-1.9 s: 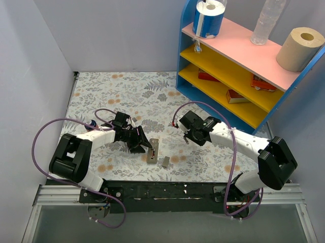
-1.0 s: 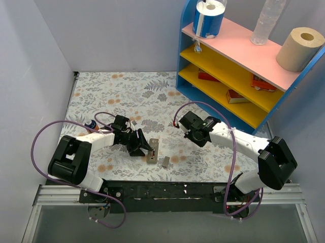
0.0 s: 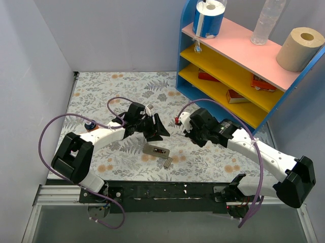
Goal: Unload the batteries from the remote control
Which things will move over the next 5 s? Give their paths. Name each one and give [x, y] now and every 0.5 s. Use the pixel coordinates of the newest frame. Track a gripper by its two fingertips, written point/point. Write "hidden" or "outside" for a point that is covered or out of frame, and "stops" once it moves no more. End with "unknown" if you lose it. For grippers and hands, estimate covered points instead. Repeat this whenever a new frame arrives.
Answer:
thin clear-handled screwdriver: [189, 137] [177, 154] [172, 156] [174, 150] [173, 146] [172, 146] [170, 147] stops
robot's left gripper: [162, 139]/[169, 135] [151, 143]/[158, 140] [148, 148]/[155, 145] [148, 157]/[153, 153] [150, 147]/[155, 144] [148, 146]/[153, 143] [150, 147]/[154, 144] stops
robot's right gripper: [194, 141]/[194, 140] [180, 162]/[180, 161] [180, 163]/[181, 162] [179, 155]/[179, 154] [177, 147]/[178, 146] [178, 148]/[179, 147] [177, 150]/[177, 149] [176, 150]/[176, 149] [175, 150]/[175, 149] [176, 152]/[176, 151] [176, 152]/[177, 151]

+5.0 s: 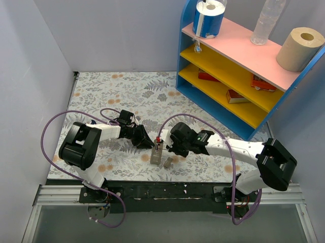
thin clear-handled screwdriver: [170, 150] [170, 150] [171, 151] [172, 151] [172, 151] [171, 151] [169, 148] [170, 145] [171, 142] [177, 135] [179, 136]
small dark battery: [156, 147] [156, 147] [156, 147] [156, 147] [156, 147] [156, 147] [154, 146] [149, 145] [143, 143] stops
robot's left gripper: [151, 148]/[154, 145] [151, 148]/[154, 145] [151, 148]/[154, 145] [151, 148]/[154, 145] [149, 147]/[154, 143] [148, 147]/[153, 143] [147, 147]/[153, 143] [145, 146]/[152, 142] [141, 145]/[148, 141] [138, 137]/[147, 133] [134, 126]/[149, 123]
robot's right gripper: [176, 152]/[177, 151] [177, 153]/[177, 152] [177, 153]/[178, 152] [177, 154]/[177, 153] [177, 154]/[177, 153] [177, 153]/[177, 152] [176, 151]/[177, 150] [176, 151]/[176, 150] [174, 148]/[174, 147] [183, 138]/[184, 137] [185, 141]/[187, 139]

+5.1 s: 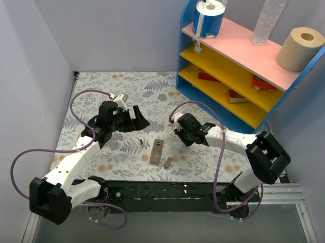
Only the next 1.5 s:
robot's left gripper: [134, 125]/[149, 123] [132, 121]/[147, 121] [132, 118]/[145, 119] [128, 115]/[142, 118]
robot's right gripper: [184, 142]/[186, 139] [178, 140]/[191, 130] [191, 129]/[206, 122] [195, 130]/[211, 124]

